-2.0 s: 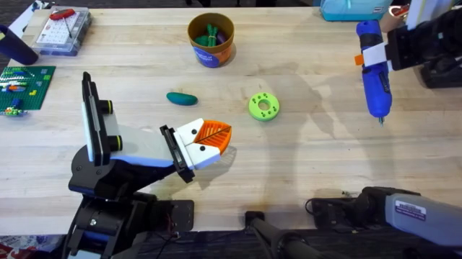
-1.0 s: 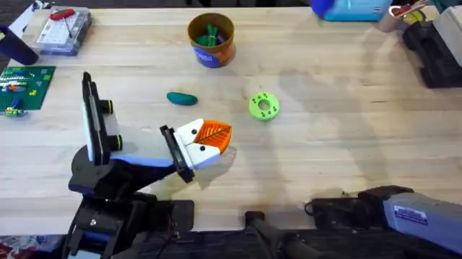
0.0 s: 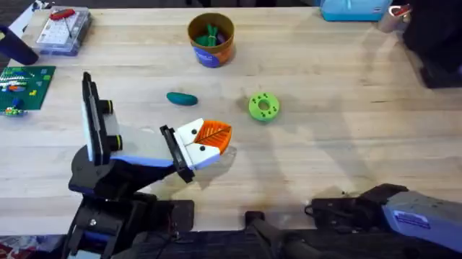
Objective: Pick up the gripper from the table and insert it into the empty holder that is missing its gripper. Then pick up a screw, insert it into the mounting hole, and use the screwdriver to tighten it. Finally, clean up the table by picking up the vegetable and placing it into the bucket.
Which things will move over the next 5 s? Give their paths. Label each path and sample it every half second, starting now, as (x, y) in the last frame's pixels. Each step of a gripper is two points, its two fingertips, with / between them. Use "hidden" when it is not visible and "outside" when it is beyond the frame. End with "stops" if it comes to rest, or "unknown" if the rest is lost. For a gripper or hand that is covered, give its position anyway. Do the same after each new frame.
blue electric screwdriver: hidden (220, 6) (204, 18) (198, 26) (192, 34) (187, 41) (183, 48) (179, 54) (176, 60) (174, 65) (174, 65)
right gripper: outside outside (191, 4)/(199, 0) (185, 26)/(192, 4) (179, 49)/(185, 8) (175, 63)/(180, 17) (172, 73)/(177, 28) (169, 82)/(173, 39) (166, 87)/(170, 45) (165, 89)/(167, 49) (165, 89)/(167, 49)

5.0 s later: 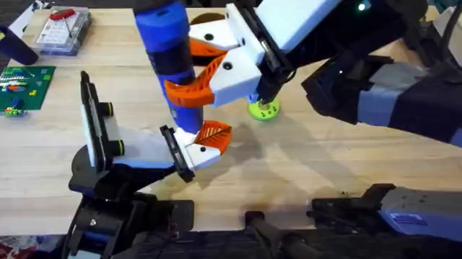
blue electric screwdriver: (174, 65) (172, 70) (172, 70) (172, 72) (168, 46) (164, 19) (190, 16) (239, 27) (298, 37) (331, 63) (328, 92)
right gripper: (165, 89)/(167, 49) (163, 90)/(166, 52) (163, 90)/(166, 52) (163, 91)/(166, 53) outside outside outside (214, 13)/(222, 4) (275, 35)/(283, 24) (310, 71)/(318, 57) (309, 105)/(315, 88)

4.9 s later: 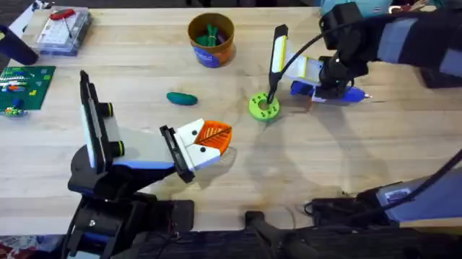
left gripper: (230, 126)/(232, 129) (230, 125)/(232, 131) (213, 102)/(197, 107) (196, 79)/(162, 83) (181, 63)/(133, 66) (180, 76)/(128, 78) (186, 83)/(141, 96) (189, 86)/(160, 111) (191, 90)/(163, 114) (191, 90)/(163, 114) (189, 86)/(159, 112)
right gripper: (309, 104)/(315, 89) (308, 109)/(315, 84) (333, 73)/(352, 55) (357, 37)/(389, 27) (379, 17)/(423, 13) (388, 50)/(440, 51) (388, 53)/(440, 55) (387, 55)/(440, 56) (387, 55)/(440, 56) (387, 55)/(440, 56) (382, 58)/(434, 61)

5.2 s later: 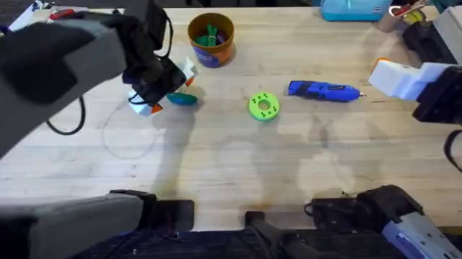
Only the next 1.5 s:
left gripper: (188, 85)/(157, 112) (184, 81)/(137, 104) (178, 78)/(130, 90) (168, 77)/(131, 87)
right gripper: (380, 59)/(432, 63) (369, 65)/(420, 70) (359, 71)/(405, 74) (352, 77)/(393, 78)

